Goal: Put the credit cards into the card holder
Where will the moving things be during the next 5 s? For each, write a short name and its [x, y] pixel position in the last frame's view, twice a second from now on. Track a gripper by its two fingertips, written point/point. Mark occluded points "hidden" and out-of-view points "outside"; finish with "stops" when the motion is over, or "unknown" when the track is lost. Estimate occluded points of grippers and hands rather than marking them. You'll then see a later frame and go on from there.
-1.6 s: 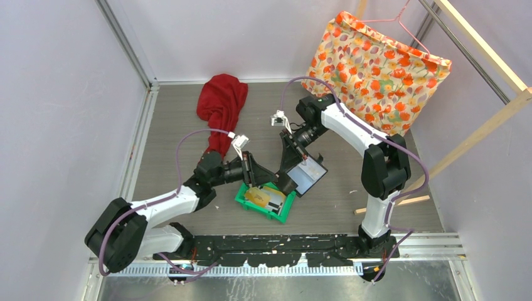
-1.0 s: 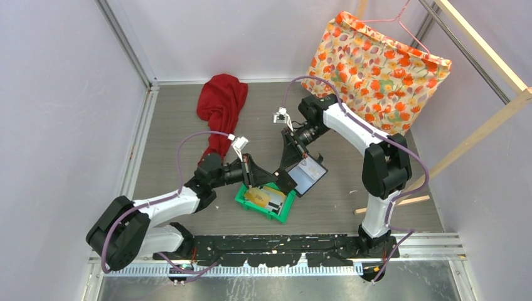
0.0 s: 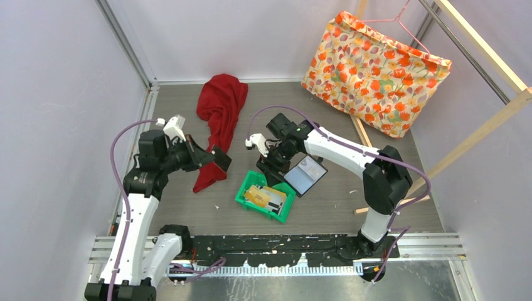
black credit card: [220, 159] [225, 163] [229, 167] [240, 169] [267, 179] [279, 180] [285, 184] stops
open black card holder: [304, 175] [304, 175] [304, 175] [304, 175] [304, 175] [303, 175] [298, 179] [296, 180] stops
green plastic bin: [265, 197] [266, 171] [267, 145] [269, 129] stops
orange credit card: [258, 197] [259, 170] [261, 144] [264, 126] stops
robot's left gripper: [214, 156]/[214, 156] [202, 164]/[202, 164] [211, 166]/[212, 166] [227, 167]/[227, 167] [257, 176]/[257, 176] [272, 178]/[272, 178] [279, 182]/[279, 182] stops
robot's right gripper: [270, 185]/[273, 174] [267, 179]/[268, 178] [268, 141]/[270, 140] [276, 121]/[287, 118] [305, 141]/[315, 136] [309, 158]/[316, 156] [309, 171]/[315, 170] [308, 172]/[314, 171] stops

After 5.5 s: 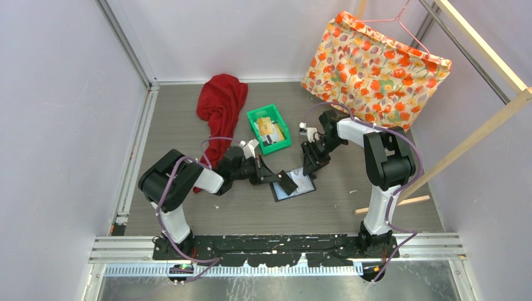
open black card holder: [293, 184] [293, 184] [293, 184] [293, 184] [293, 185] [292, 186] [292, 187] [291, 189] [290, 192] [287, 193] [283, 193]
robot's right gripper: [304, 175]/[309, 173] [304, 175]/[309, 173] [304, 175]/[309, 173] [303, 175]/[309, 173] [303, 175]/[308, 173] [301, 175]/[307, 173] [301, 175]/[307, 173] [300, 176]/[305, 174] [297, 177]/[302, 175] [294, 179]/[299, 176] [293, 179]/[298, 177]

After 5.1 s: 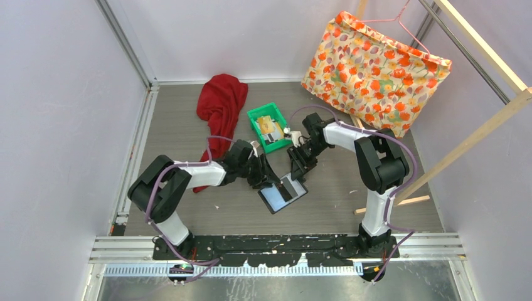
black credit card: [286, 190] [285, 190] [285, 190] [286, 190] [293, 187] [296, 185] [294, 185] [290, 182] [287, 179] [283, 176] [280, 174]
robot's left gripper: [272, 185]/[280, 181] [271, 182]/[278, 179] [275, 195]/[282, 191] [281, 194]/[285, 190] [286, 192]/[289, 190] [288, 190]/[292, 187] [281, 186]/[283, 186] [277, 192]/[278, 192] stops
robot's right gripper: [292, 179]/[297, 177] [291, 178]/[296, 177] [291, 178]/[296, 177] [291, 178]/[296, 177] [292, 178]/[297, 177] [293, 176]/[300, 174] [299, 168]/[300, 167] [286, 197]/[287, 196] [291, 192]/[292, 191] [290, 190]/[291, 188] [286, 185]/[287, 183]

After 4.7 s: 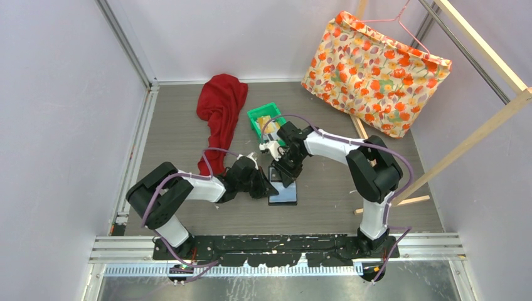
black credit card: [281, 175] [279, 173] [279, 173] [280, 174] [281, 175] [288, 173] [302, 167] [305, 165] stops
open black card holder: [283, 185] [282, 185] [281, 185] [281, 185] [282, 187] [286, 181] [294, 169] stops
robot's left gripper: [277, 193]/[278, 193] [279, 194]/[279, 193] [269, 183]/[273, 182] [224, 176]/[239, 177] [225, 188]/[241, 187] [229, 186]/[244, 185] [240, 178]/[257, 177] [238, 146]/[252, 138] [245, 139]/[255, 132] [249, 118]/[254, 114] [253, 123]/[257, 119]
robot's right gripper: [286, 186]/[287, 184] [285, 180]/[287, 178] [283, 156]/[288, 147] [283, 165]/[282, 154] [276, 163]/[276, 160] [300, 158]/[301, 158] [320, 162]/[331, 154] [295, 127]/[305, 119] [262, 117]/[276, 118] [265, 112]/[274, 115] [264, 122]/[274, 125]

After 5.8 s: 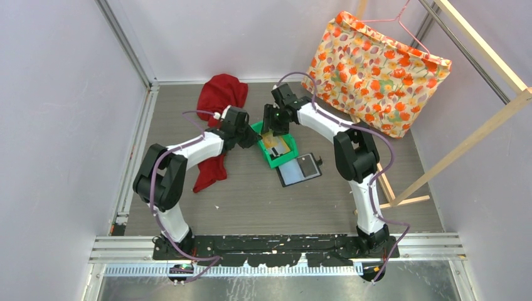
green plastic bin: [275, 142] [276, 142] [276, 141] [276, 141] [276, 141] [276, 141] [276, 141] [273, 143] [261, 145] stops
orange credit card: [271, 140] [272, 140] [273, 140] [273, 140] [273, 140] [273, 140] [273, 140] [268, 142] [254, 145] [248, 146] [249, 147]
robot's left gripper: [258, 139]/[260, 137] [256, 137]/[260, 133] [254, 144]/[259, 140] [256, 143]/[261, 139] [242, 116]/[251, 114] [261, 108]/[267, 112] [270, 118]/[275, 123] [264, 126]/[265, 127] [241, 140]/[243, 140] [234, 143]/[236, 143] [234, 144]/[236, 144]
robot's right gripper: [263, 133]/[274, 135] [267, 137]/[281, 137] [266, 139]/[281, 139] [265, 139]/[280, 139] [264, 129]/[278, 126] [285, 129]/[294, 125] [285, 130]/[293, 128] [285, 130]/[293, 128] [268, 134]/[277, 137] [254, 143]/[264, 146] [254, 144]/[265, 145]

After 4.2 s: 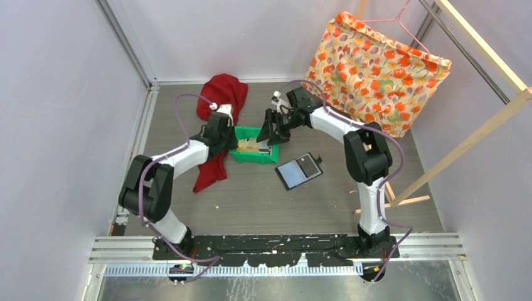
orange credit card: [248, 146] [249, 146] [250, 147] [251, 146] [251, 145] [252, 144] [255, 143] [257, 142] [259, 139] stops
robot's left gripper: [235, 142]/[237, 142] [233, 144]/[235, 144] [235, 144]/[237, 144] [236, 145]/[238, 144] [233, 144]/[235, 144] [237, 145]/[239, 144] [237, 145]/[239, 144] [231, 142]/[246, 137] [231, 138]/[243, 136] [242, 130]/[246, 130] [247, 129]/[248, 130]
robot's right gripper: [258, 141]/[268, 144] [255, 142]/[265, 145] [250, 147]/[262, 148] [247, 148]/[258, 149] [243, 139]/[251, 143] [240, 140]/[247, 142] [249, 143]/[250, 143] [258, 137]/[258, 137] [262, 130]/[262, 130] stops

